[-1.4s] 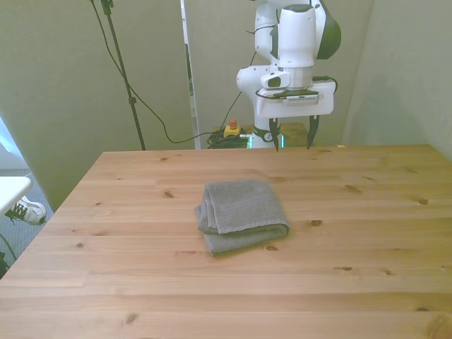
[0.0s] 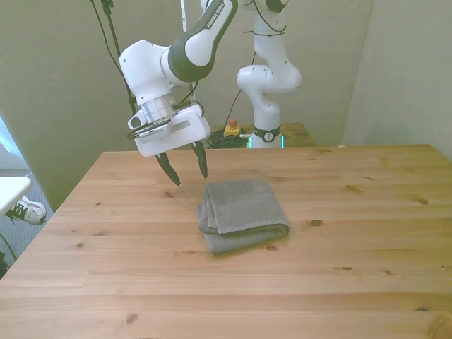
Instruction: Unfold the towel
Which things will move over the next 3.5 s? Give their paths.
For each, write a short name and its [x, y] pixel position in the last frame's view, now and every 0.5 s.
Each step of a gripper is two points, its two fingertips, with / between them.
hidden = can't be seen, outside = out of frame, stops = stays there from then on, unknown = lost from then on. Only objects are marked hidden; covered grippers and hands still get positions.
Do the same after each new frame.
gray towel: [242, 215] [242, 215] [242, 215] [242, 215] [242, 215] [245, 214] [259, 212] [273, 210]
gripper: [180, 183]/[205, 175] [194, 194]/[219, 184] [207, 199]/[233, 188] [207, 198]/[230, 188] [213, 195]/[223, 190] [223, 184]/[225, 183] [280, 164]/[280, 164] [318, 167]/[318, 167]

